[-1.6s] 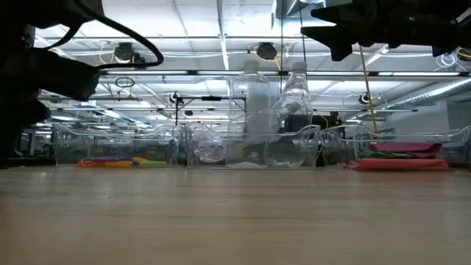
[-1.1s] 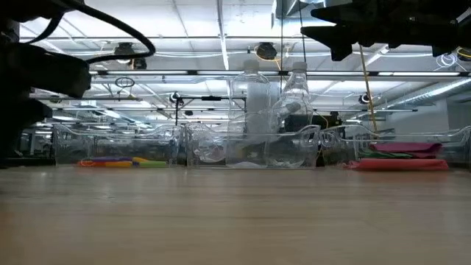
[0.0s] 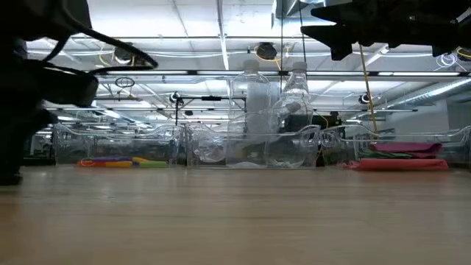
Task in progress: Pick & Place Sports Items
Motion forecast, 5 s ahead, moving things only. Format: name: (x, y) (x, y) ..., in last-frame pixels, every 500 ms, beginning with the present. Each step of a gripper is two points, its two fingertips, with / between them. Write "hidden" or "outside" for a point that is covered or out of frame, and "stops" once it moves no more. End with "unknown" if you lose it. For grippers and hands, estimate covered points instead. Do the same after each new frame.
black elastic loop: (4, 179) (60, 138) (116, 97) (128, 98) (139, 104) (151, 131) (160, 135) (156, 146) (153, 157) stops
left gripper: (3, 180)/(10, 178) (57, 138)/(63, 136) (111, 96)/(116, 93) (122, 98)/(126, 95) (134, 105)/(137, 103) (146, 131)/(150, 128) (152, 135)/(158, 132) (154, 97)/(155, 86) (155, 58)/(152, 39) (78, 122)/(78, 111) (0, 185)/(3, 183)

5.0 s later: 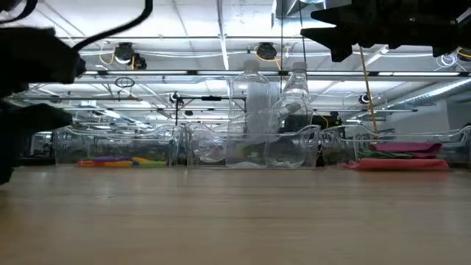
yellow elastic loop: hidden hidden (45, 160) (89, 104) (132, 48) (134, 67) (130, 109) (126, 139) (122, 149) (122, 158) (122, 158)
left gripper: (0, 185)/(3, 183) (16, 183)/(31, 180) (42, 158)/(61, 155) (83, 101)/(97, 97) (125, 43)/(132, 38) (131, 62)/(136, 58) (127, 104)/(131, 101) (121, 133)/(127, 131) (117, 133)/(129, 132) (123, 101)/(137, 93) (109, 52)/(120, 31)

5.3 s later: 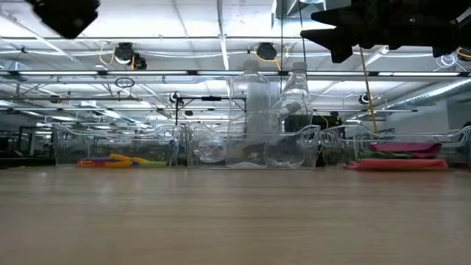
purple elastic loop: hidden hidden hidden hidden hidden (113, 15) hidden (125, 32) (128, 76) (131, 107) (132, 132)
left gripper: (72, 38)/(93, 17) outside outside outside outside (103, 22)/(110, 15) (110, 0)/(113, 0) (120, 39)/(124, 34) (122, 80)/(126, 76) (125, 108)/(130, 105) (128, 130)/(133, 127)

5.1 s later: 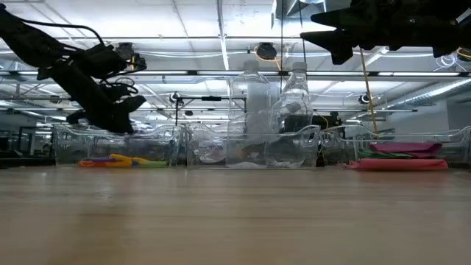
purple elastic loop: (132, 137) (139, 152) (141, 158) stops
left gripper: (128, 134)/(134, 132) (130, 108)/(143, 98) (95, 69)/(101, 51) (84, 56)/(77, 36) (96, 68)/(87, 52) (94, 81)/(93, 70) (91, 88)/(95, 79) stops
right gripper: (300, 35)/(311, 18) (300, 35)/(311, 19) (301, 35)/(311, 20) (312, 48)/(320, 35) (340, 65)/(345, 53) (371, 76)/(371, 66) (380, 85)/(376, 79) stops

